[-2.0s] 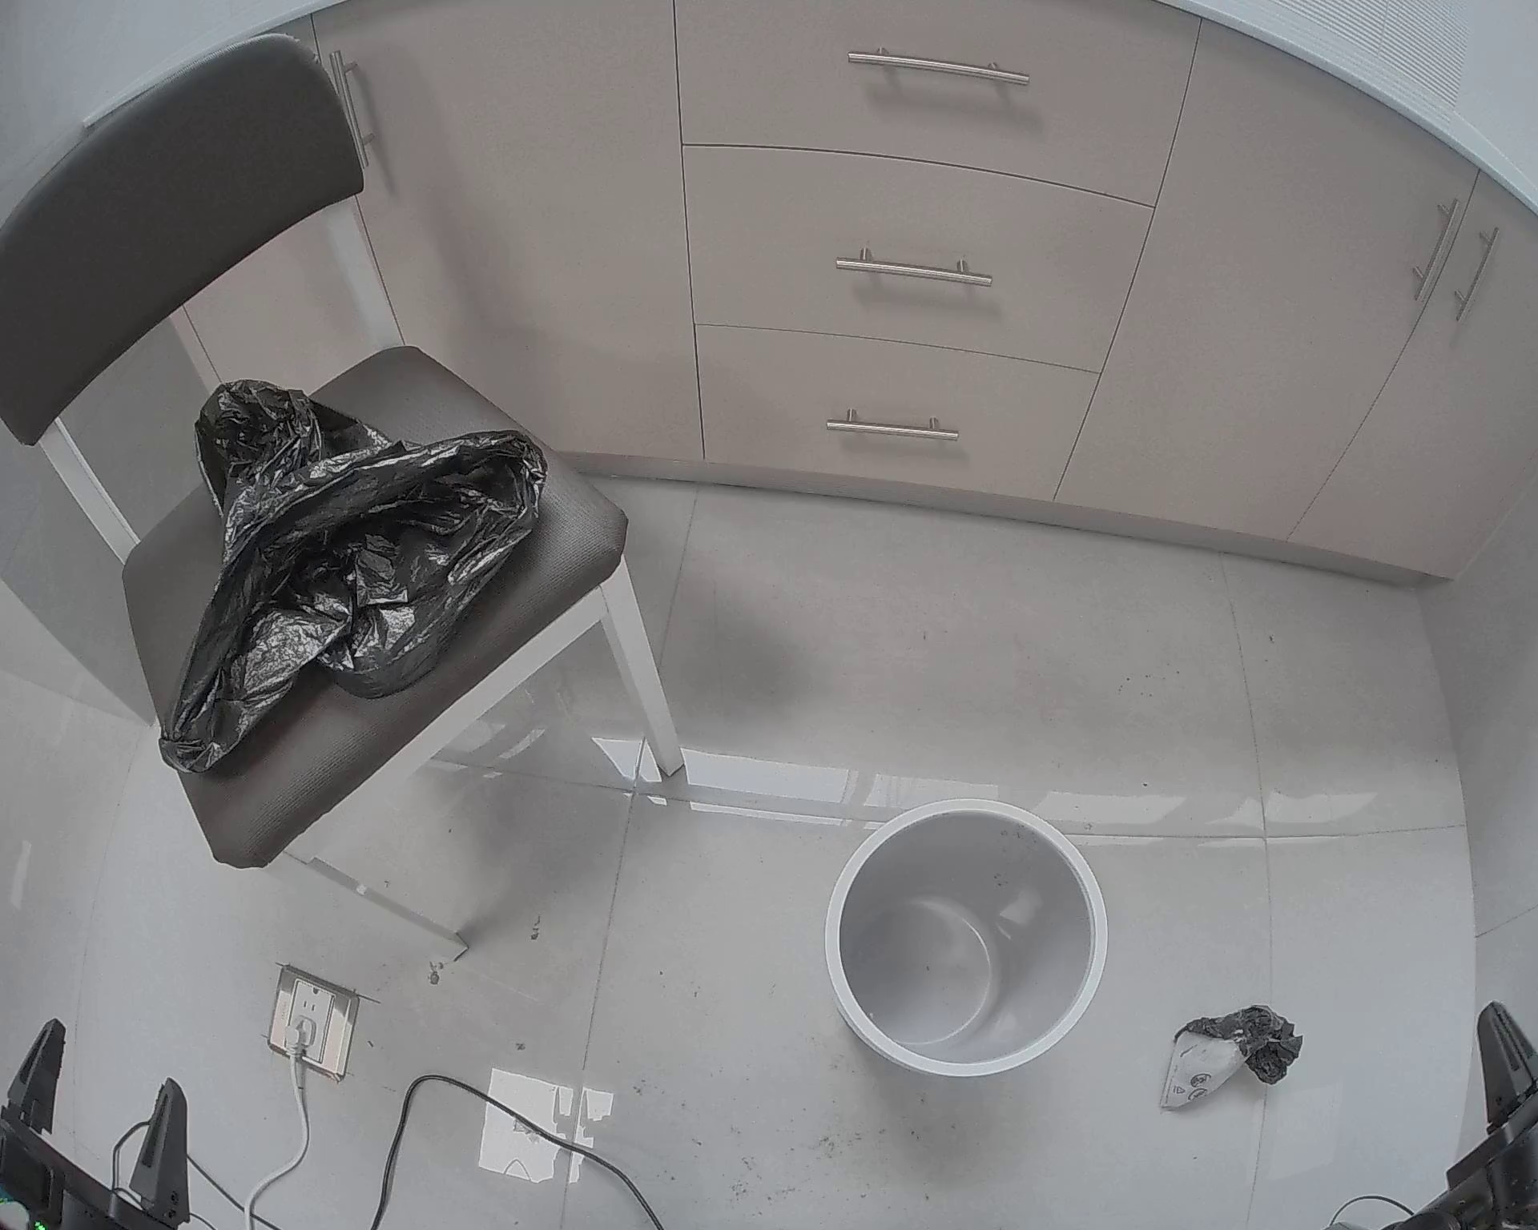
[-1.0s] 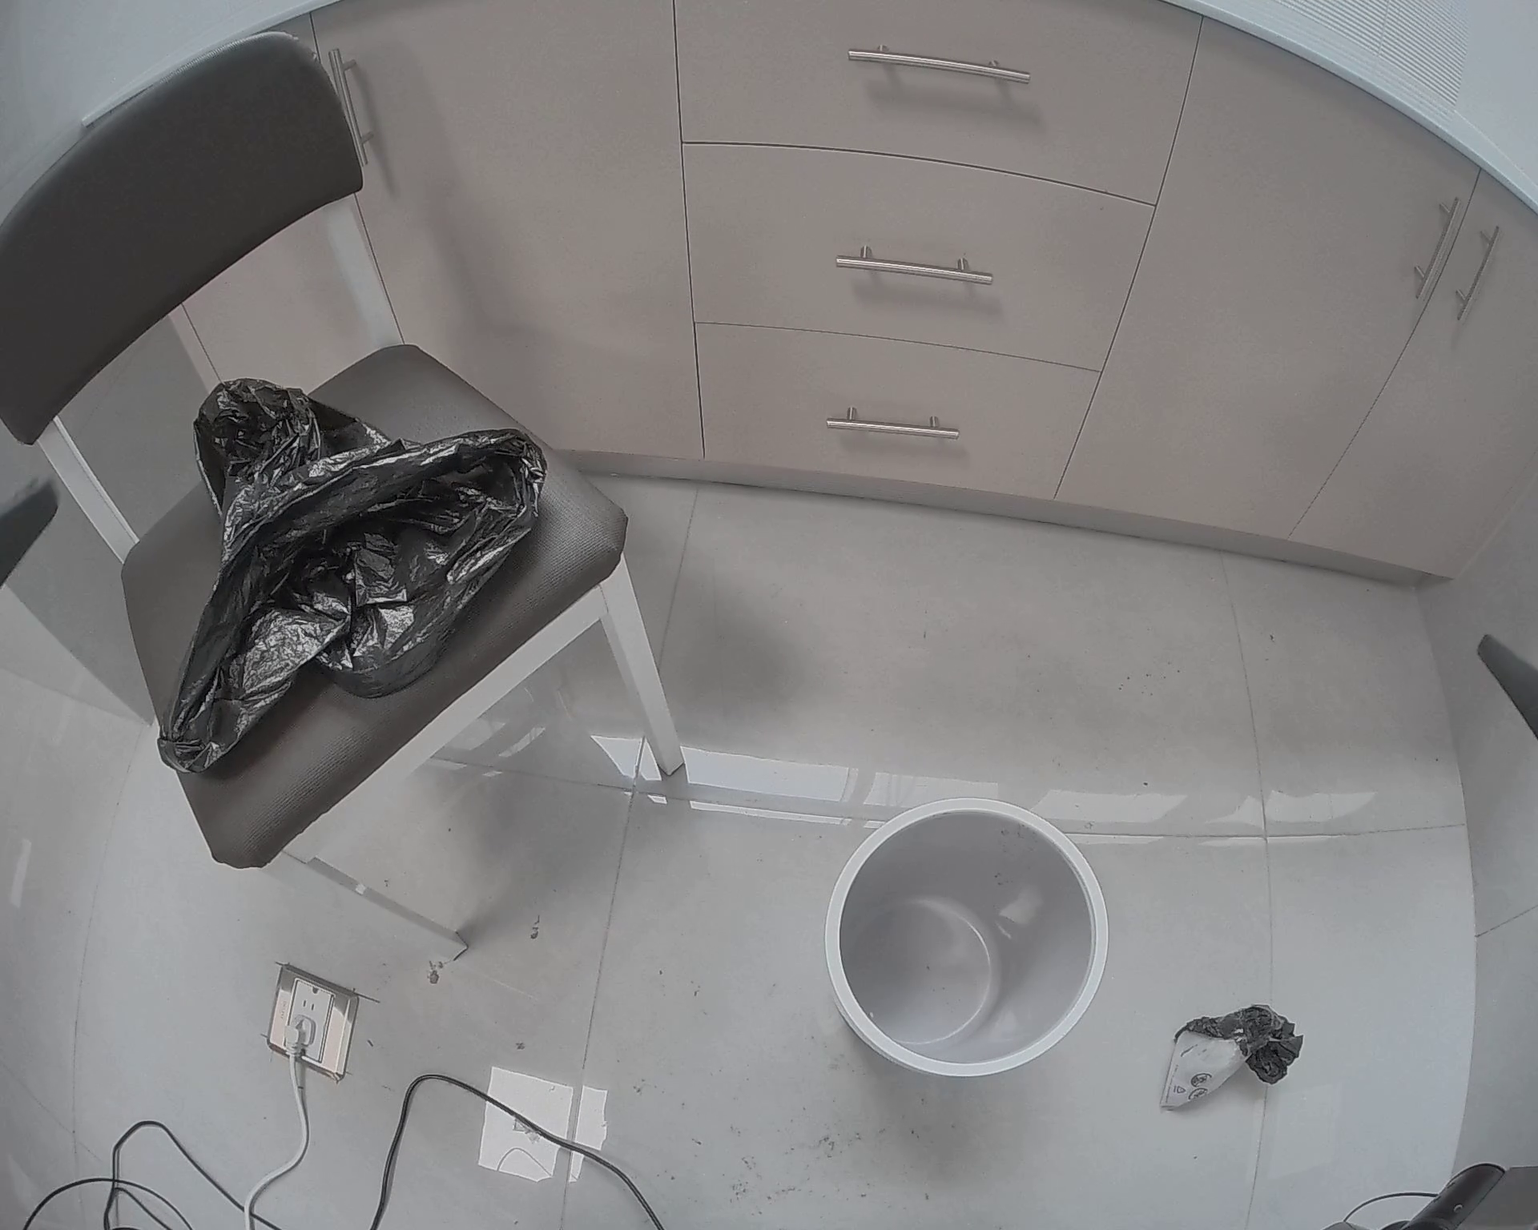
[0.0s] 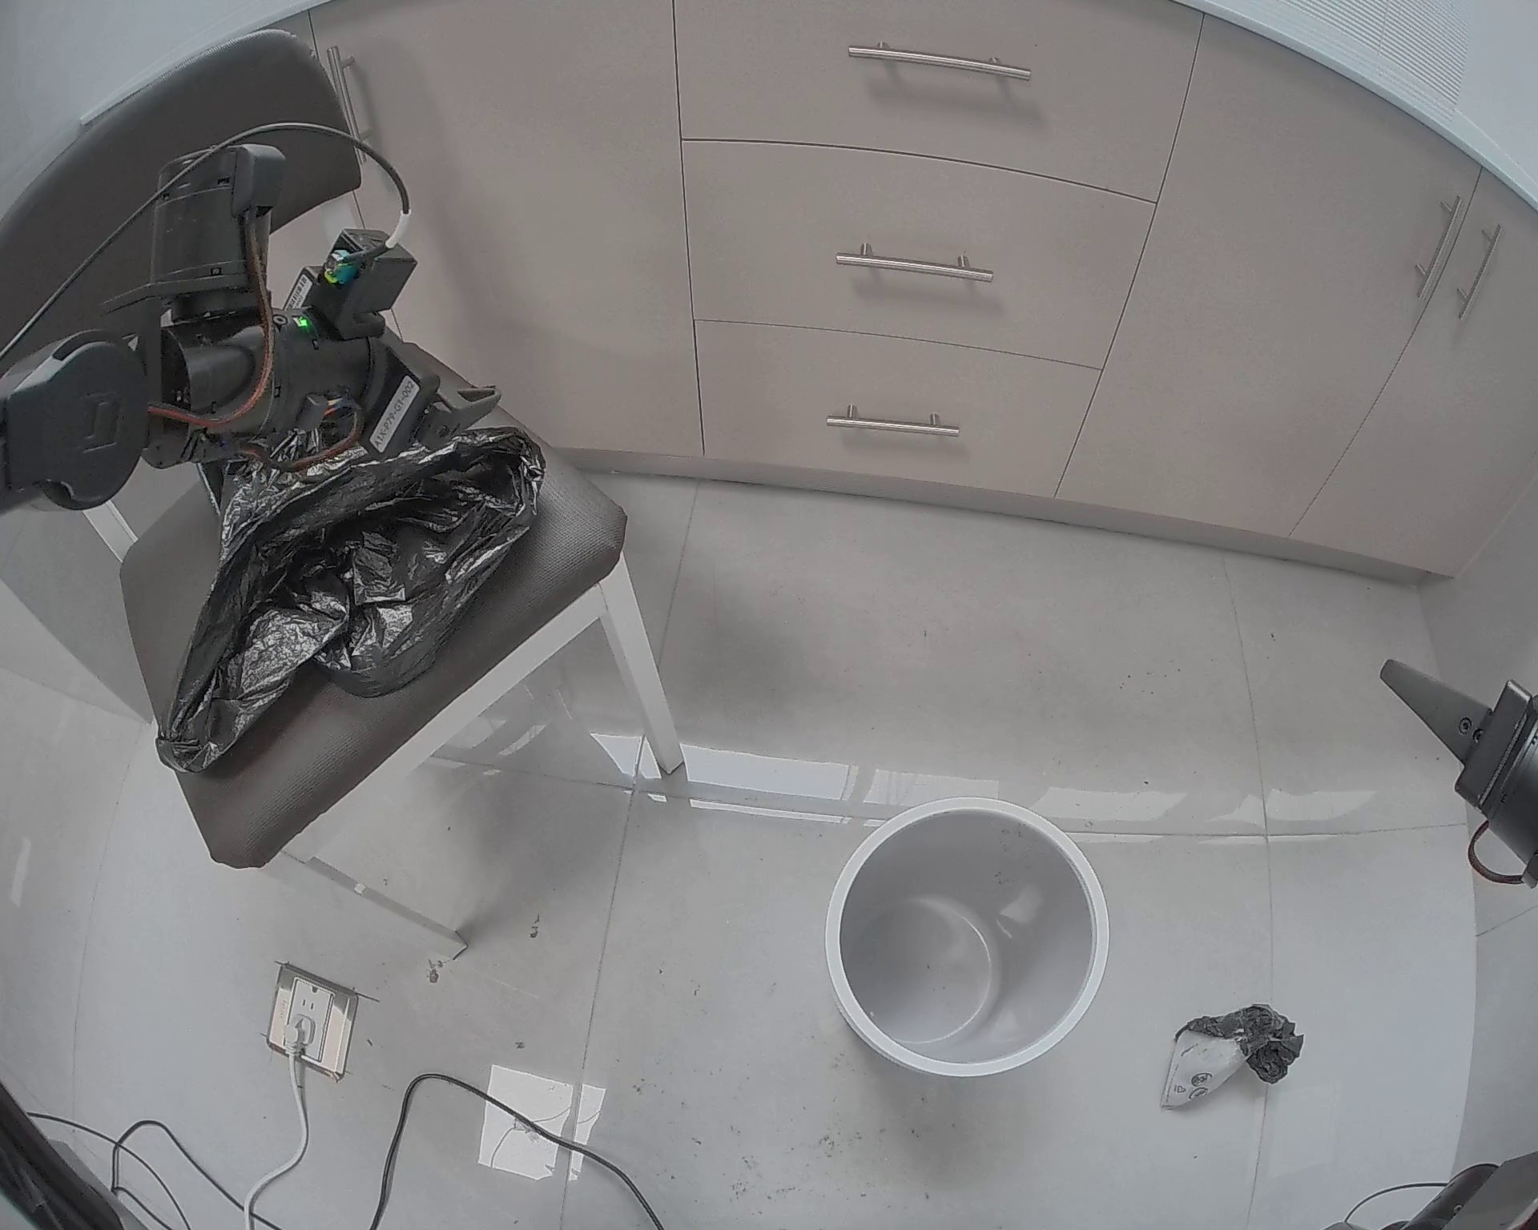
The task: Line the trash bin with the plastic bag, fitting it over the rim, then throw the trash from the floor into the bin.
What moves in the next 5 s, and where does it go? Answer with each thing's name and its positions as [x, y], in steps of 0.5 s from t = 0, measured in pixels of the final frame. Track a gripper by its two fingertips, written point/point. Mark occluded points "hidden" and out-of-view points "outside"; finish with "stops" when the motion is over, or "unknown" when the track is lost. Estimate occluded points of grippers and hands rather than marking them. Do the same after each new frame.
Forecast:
black plastic bag: [337, 557] [337, 557] [337, 557] [337, 557] [337, 557] [335, 552] [336, 542] [358, 586] [516, 629] [691, 649] [834, 673]
robot's left gripper: [396, 308]/[493, 400] [407, 354]/[495, 455] [395, 388]/[478, 488] [399, 379]/[484, 472] [412, 377]/[496, 468] [453, 422]/[457, 426] [444, 370]/[450, 371] [431, 492]/[436, 487] [606, 495]/[611, 485] [758, 515]/[764, 504] [868, 544]/[874, 534]
robot's right gripper: [1388, 665]/[1390, 668] [1385, 669]/[1387, 671] [1378, 675]/[1380, 677] [1371, 683]/[1373, 685] [1365, 689]/[1367, 691] [1362, 691]/[1364, 693] [1358, 698]/[1360, 700] [1352, 710]/[1354, 712] [1320, 764]/[1323, 765] [1219, 922]/[1229, 914] [1007, 1096]/[1098, 999]

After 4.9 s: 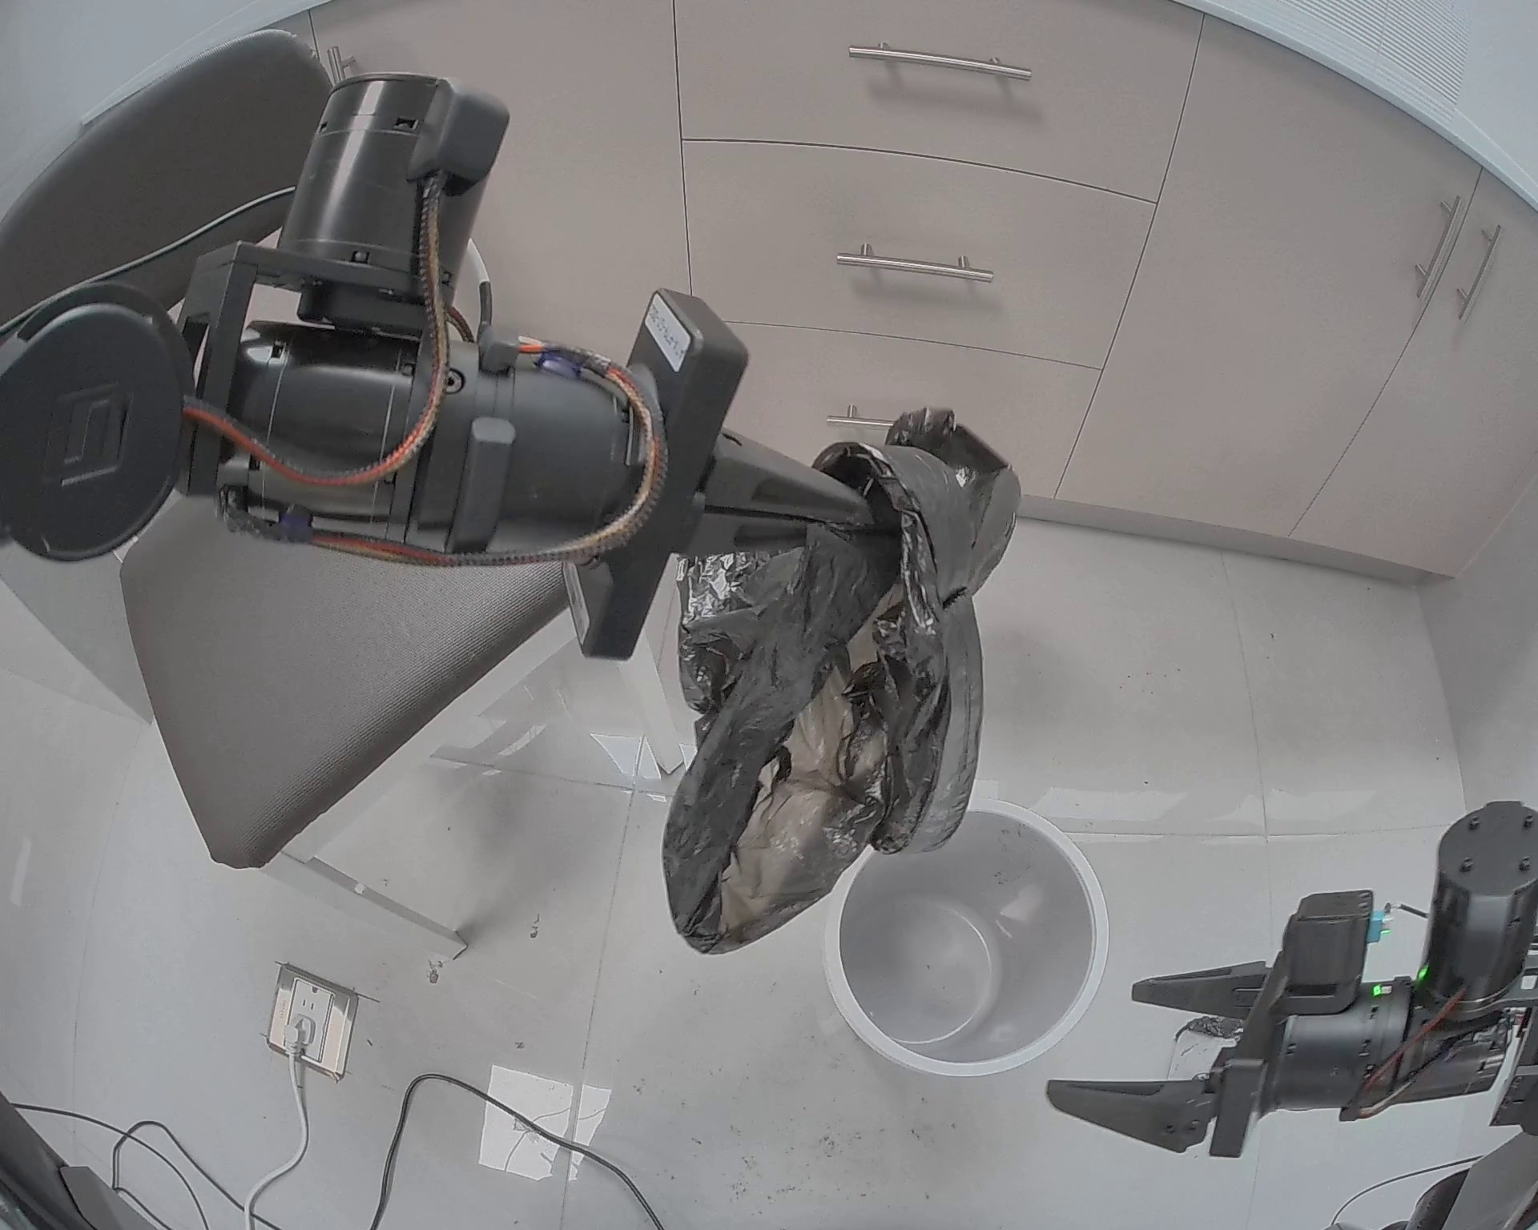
black plastic bag: [831, 665] [845, 705] [847, 713] [840, 700] [833, 687] [837, 702] [839, 693] [840, 702] [892, 724] [971, 777] [1043, 870]
robot's left gripper: [860, 531]/[865, 521] [872, 579]/[878, 569] [847, 581]/[853, 570] [845, 585]/[850, 575] [847, 593]/[852, 583] [847, 594]/[852, 584] [845, 595]/[850, 585] [844, 596]/[849, 586] [868, 651]/[873, 641] [995, 759]/[1002, 750] [1112, 872]/[1120, 865]
robot's right gripper: [1055, 1083]/[1136, 989] [898, 1012]/[1010, 922] [855, 914]/[977, 849] [885, 869]/[964, 826] [932, 848]/[937, 845] [909, 894]/[1005, 836] [838, 860]/[970, 786] [890, 820]/[930, 800] [1005, 824]/[1011, 821] [1056, 832]/[1059, 831] [1134, 898]/[1135, 897]

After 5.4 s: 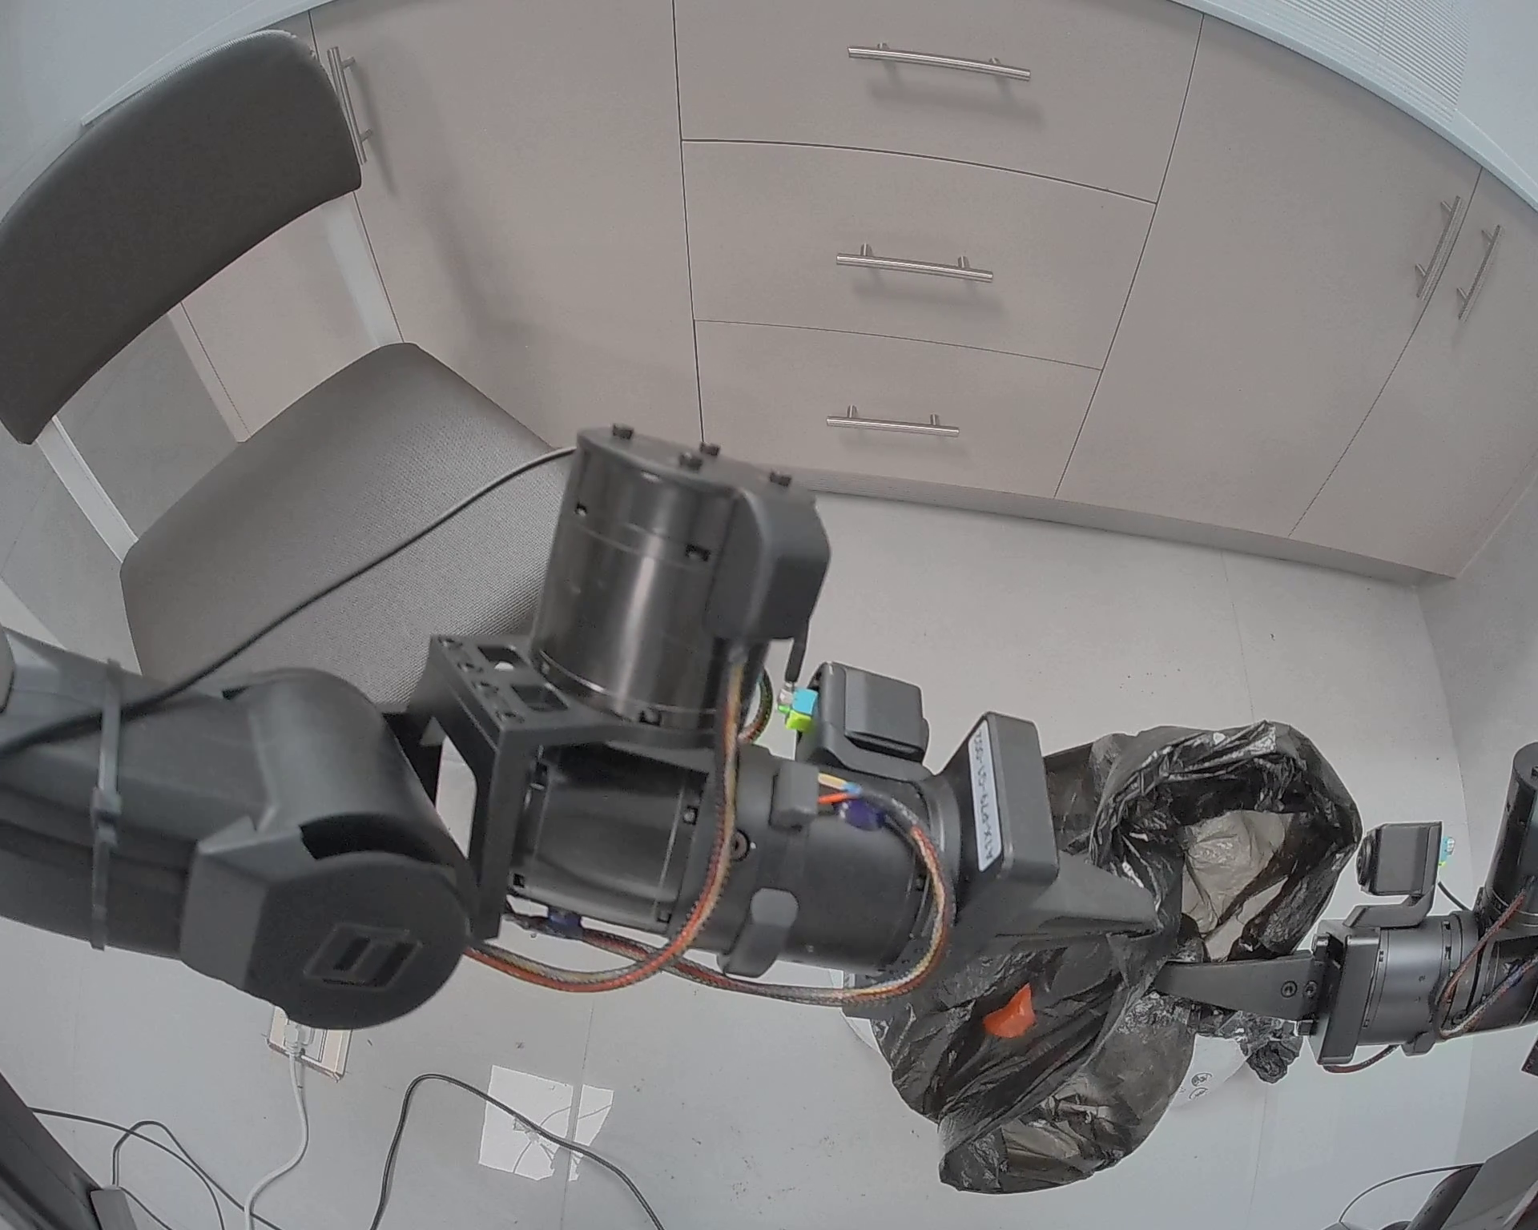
black plastic bag: [1101, 944] [1078, 944] [1055, 944] [1036, 956] [1019, 970] [1002, 985] [990, 981] [995, 958] [996, 943] stops
robot's left gripper: [1142, 924]/[1150, 919] [1112, 976]/[1119, 971] [1074, 980]/[1080, 976] [1056, 1001]/[1062, 997] [1027, 994]/[1032, 990] [947, 941]/[952, 939] [874, 879]/[879, 876] [839, 865]/[844, 864] [845, 875]/[851, 873] [862, 889]/[880, 884] [768, 899]/[893, 900]
robot's right gripper: [1161, 975]/[1163, 973] [1155, 953]/[1157, 952] [1093, 955]/[1095, 954] [1069, 976]/[1071, 975] [1051, 1036]/[1054, 1035] [1067, 1014]/[1069, 1013] [1092, 966]/[1095, 966] stops

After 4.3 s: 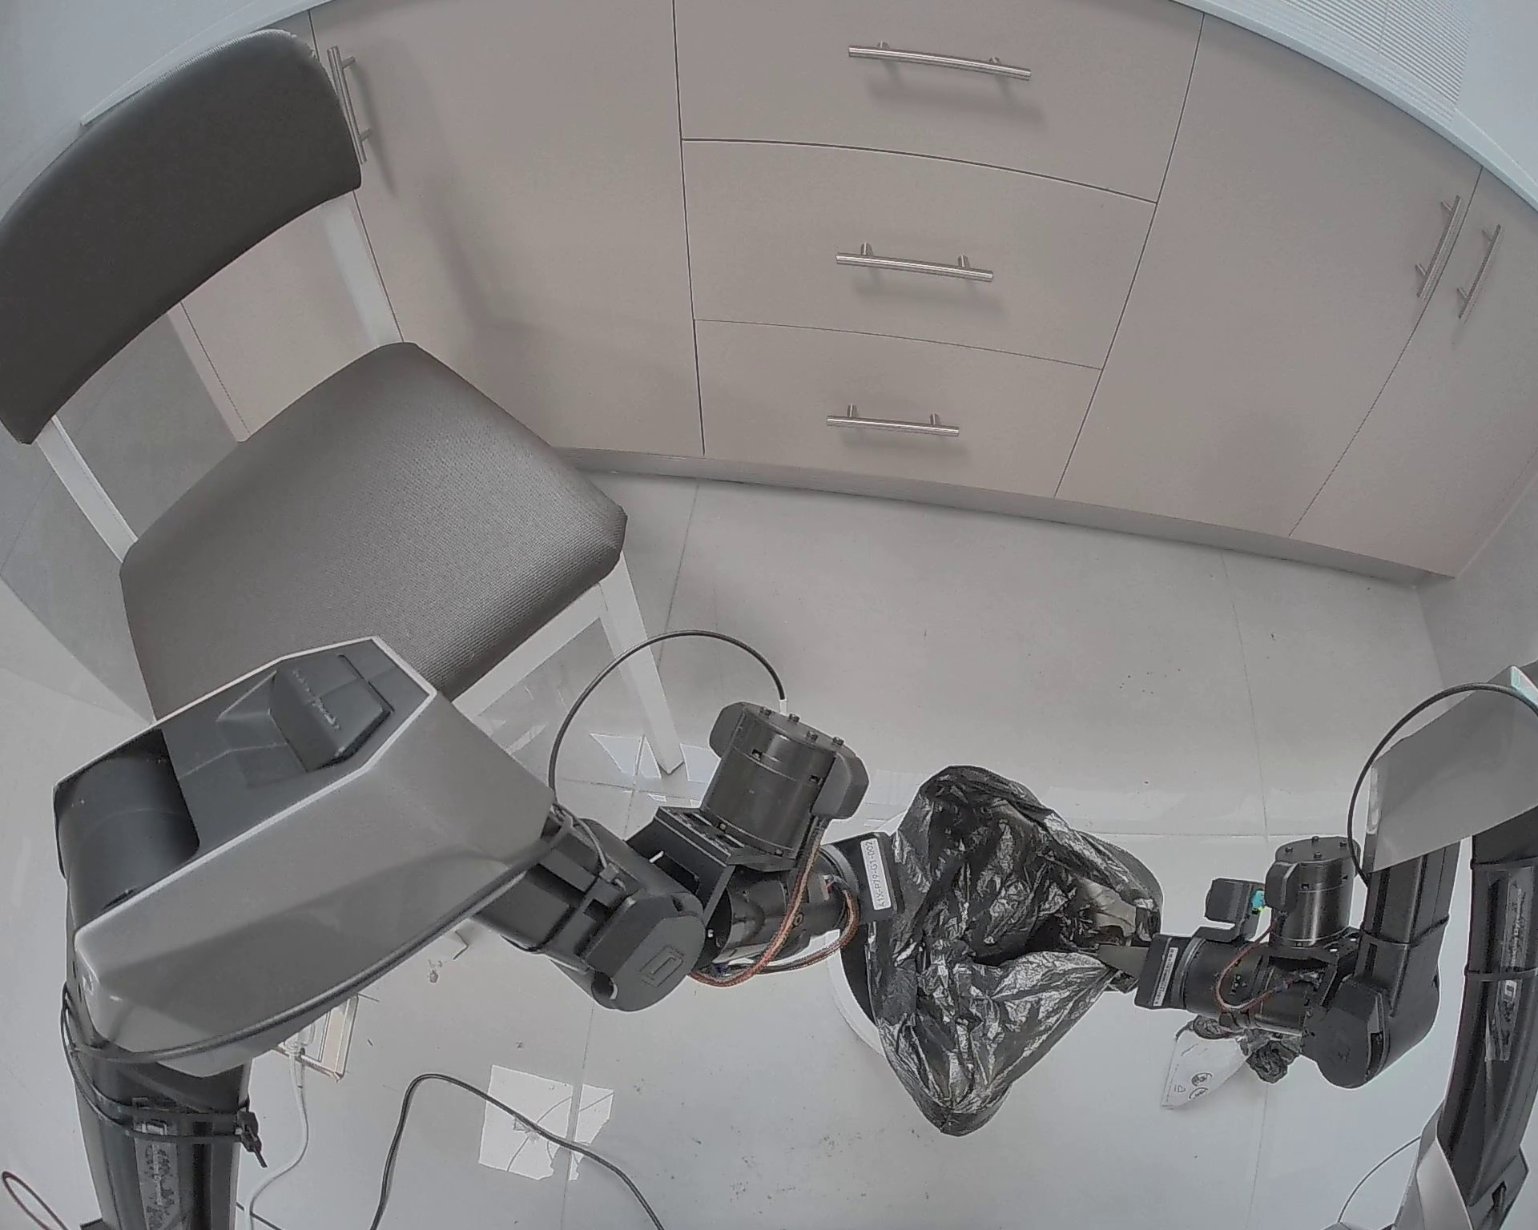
black plastic bag: [990, 944] [987, 944] [982, 945] [976, 948] [972, 952] [968, 954] [967, 952] [963, 953] [959, 960] [962, 971] [975, 980]
robot's left gripper: [866, 888]/[872, 886] [791, 897]/[915, 887] [768, 914]/[893, 919] [772, 914]/[897, 919] [737, 883]/[861, 881] [735, 876]/[858, 871] [762, 874]/[886, 867] [758, 878]/[880, 871] [723, 869]/[841, 860] [720, 873]/[837, 863] [736, 883]/[854, 871]
robot's right gripper: [1105, 957]/[1109, 957] [1108, 955]/[1111, 955] [1079, 972]/[1083, 972] [1064, 980]/[1068, 980] [1068, 977]/[1072, 977] [1065, 981]/[1069, 981] [1058, 983]/[1062, 983] [1045, 992]/[1049, 992] [1052, 987]/[1055, 987] [1076, 995]/[1080, 995] [1083, 1036]/[1087, 1035]

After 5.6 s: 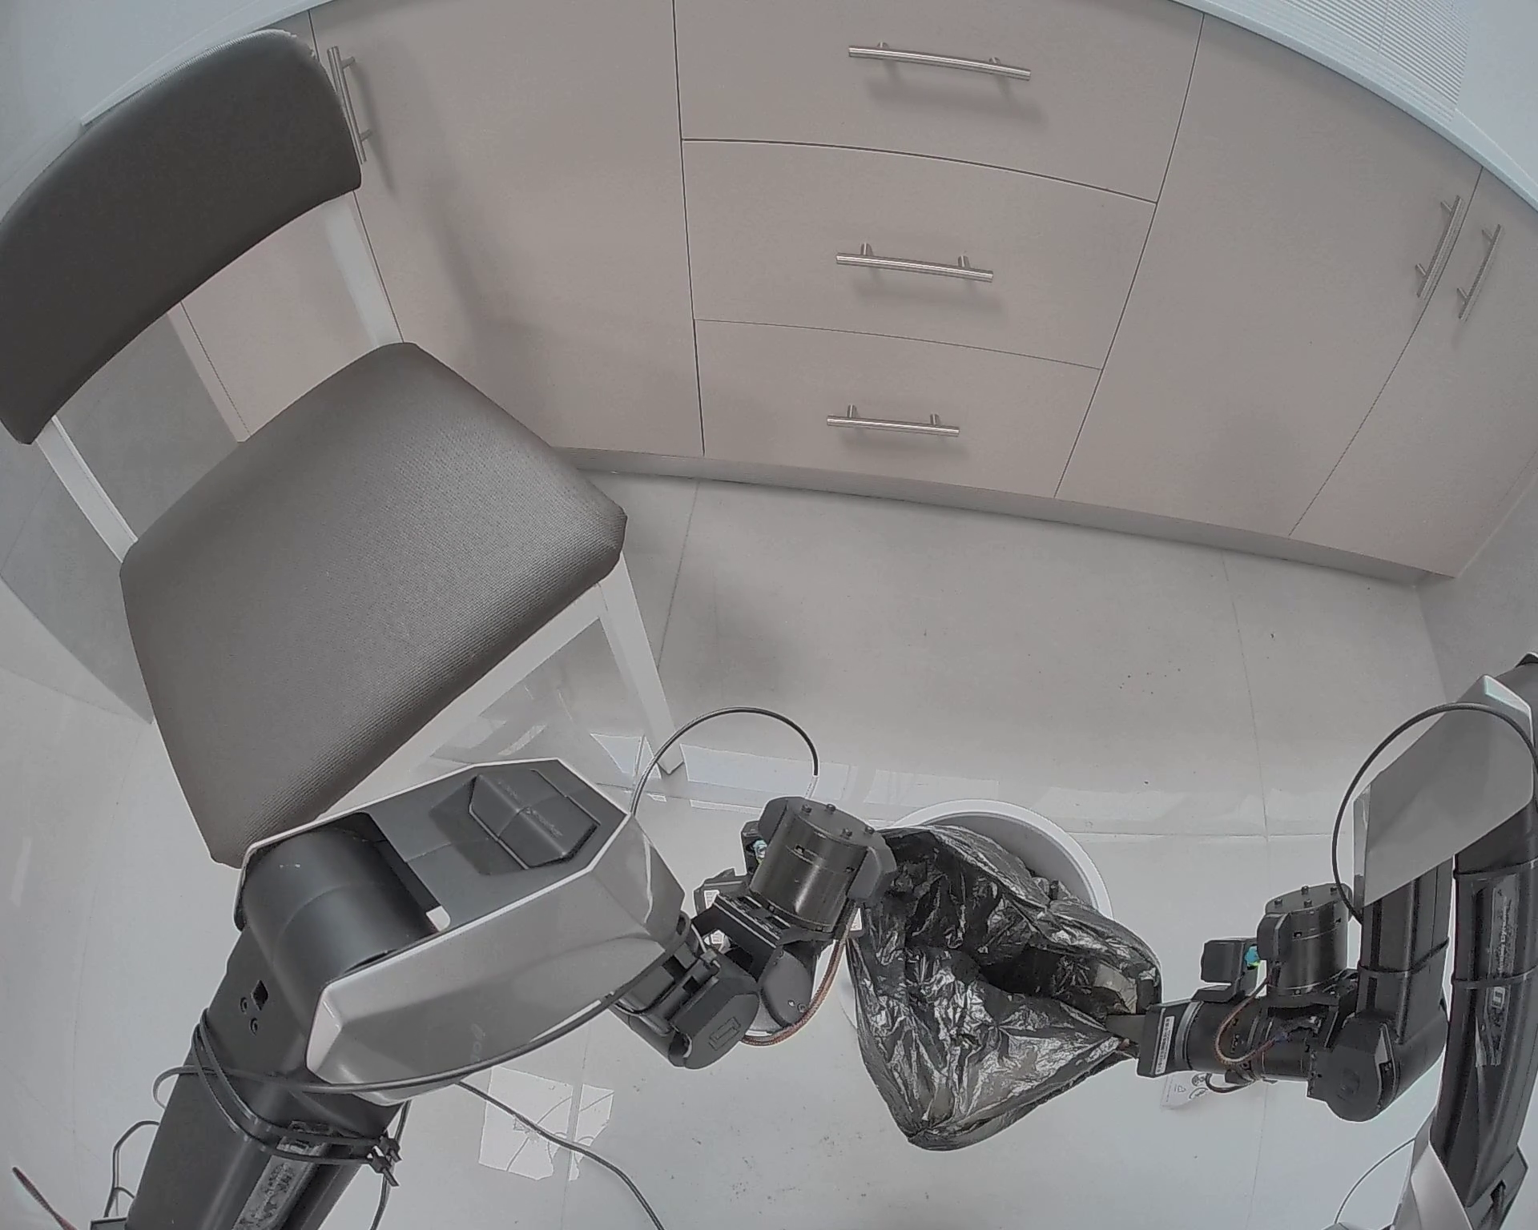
black plastic bag: [988, 985] [989, 982] [990, 979] [992, 974] [995, 966] [998, 957] [1000, 945] stops
robot's left gripper: [736, 881]/[854, 868] [735, 880]/[853, 867] [735, 881]/[853, 867] [736, 881]/[854, 867] [736, 881]/[854, 866] [739, 883]/[858, 868] [741, 883]/[860, 869] [742, 884]/[861, 870] [743, 888]/[862, 873] [762, 906]/[884, 895] [765, 918]/[891, 919]
robot's right gripper: [1113, 1025]/[1117, 1025] [1124, 1016]/[1127, 1016] [1098, 1016]/[1155, 1010] [1082, 957]/[1162, 944] [1029, 949]/[1122, 912] [1041, 876]/[1139, 849] [1056, 795]/[1150, 780] [1044, 796]/[1136, 783] [1040, 795]/[1133, 782] [1023, 793]/[1117, 781] [1015, 797]/[1110, 783]

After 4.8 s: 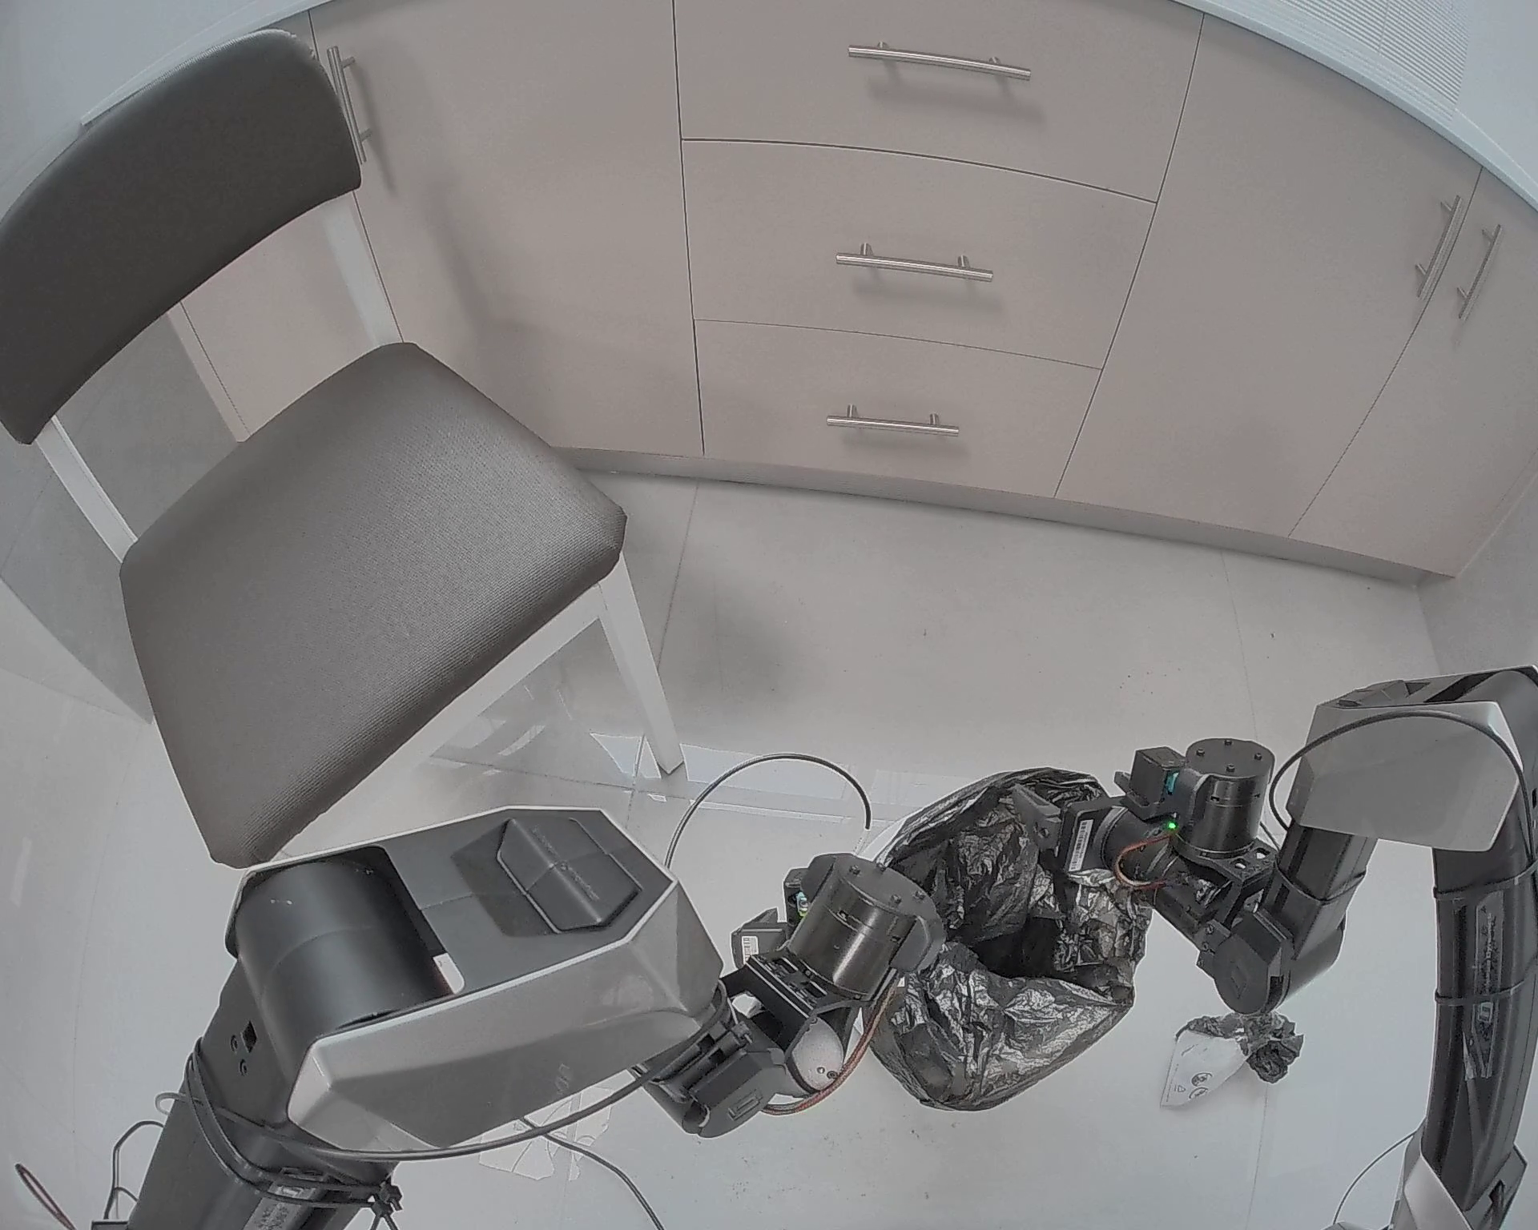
black plastic bag: [1000, 937] [1000, 937] [994, 937] [988, 937] [980, 939] [971, 935] [971, 932] stops
robot's left gripper: [777, 921]/[902, 916] [751, 909]/[876, 915] [728, 871]/[853, 886] [710, 874]/[832, 898] [696, 868]/[817, 894] [680, 852]/[797, 871] stops
robot's right gripper: [1020, 790]/[1116, 778] [1012, 799]/[1107, 785] [1007, 797]/[1102, 783] [1001, 812]/[1096, 797] [998, 816]/[1093, 800] [995, 814]/[1090, 798] [990, 798]/[1085, 785] [1007, 766]/[1098, 758] [1027, 770]/[1115, 765] [1051, 774]/[1136, 772] [1062, 786]/[1147, 784]

